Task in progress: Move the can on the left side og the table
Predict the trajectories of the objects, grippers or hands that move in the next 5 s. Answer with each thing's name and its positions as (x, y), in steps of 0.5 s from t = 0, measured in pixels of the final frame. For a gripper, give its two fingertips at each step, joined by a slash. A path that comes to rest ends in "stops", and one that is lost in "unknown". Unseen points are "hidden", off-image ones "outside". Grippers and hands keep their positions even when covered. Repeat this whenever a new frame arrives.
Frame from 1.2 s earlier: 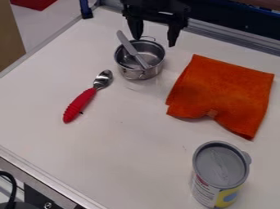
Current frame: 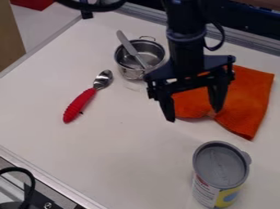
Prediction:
can with gray lid: (220, 175) (220, 175) (219, 173) (218, 170) (217, 166) (184, 154) (146, 144) (113, 138) (83, 137) (61, 135) (49, 128)
robot gripper: (171, 121)/(217, 112) (196, 154)/(239, 135) (213, 179)/(253, 154) (219, 191)/(257, 166) (224, 203)/(260, 178) (201, 183)/(225, 149) (168, 169)/(184, 133) (136, 165)/(151, 129) (102, 167)/(123, 133) (77, 165)/(101, 132) (67, 152)/(93, 122)

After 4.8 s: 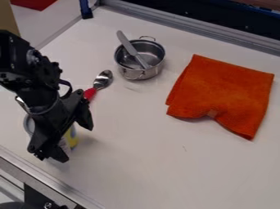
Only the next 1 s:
can with gray lid: (51, 132) (48, 123) (48, 123)
robot gripper: (66, 161)/(91, 130) (75, 139)/(102, 112) (105, 113)/(137, 94)

